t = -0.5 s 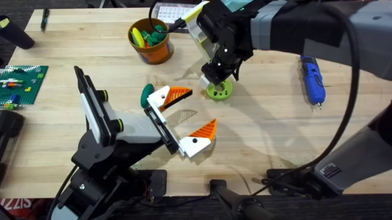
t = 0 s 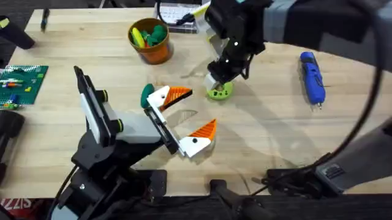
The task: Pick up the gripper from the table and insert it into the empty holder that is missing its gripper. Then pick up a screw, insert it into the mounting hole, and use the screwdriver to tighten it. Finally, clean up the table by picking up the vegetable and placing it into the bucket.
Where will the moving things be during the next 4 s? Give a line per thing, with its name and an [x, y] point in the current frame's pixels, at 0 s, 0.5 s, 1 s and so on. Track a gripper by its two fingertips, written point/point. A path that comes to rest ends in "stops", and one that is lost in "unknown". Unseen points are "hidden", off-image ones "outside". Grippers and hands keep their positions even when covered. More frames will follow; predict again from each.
right gripper: [213, 83]/[213, 75] [213, 87]/[212, 79] [213, 92]/[212, 84] [213, 92]/[211, 85] [212, 93]/[211, 85] [212, 93]/[211, 86] [214, 91]/[213, 85] [216, 89]/[214, 83] [217, 87]/[216, 82]

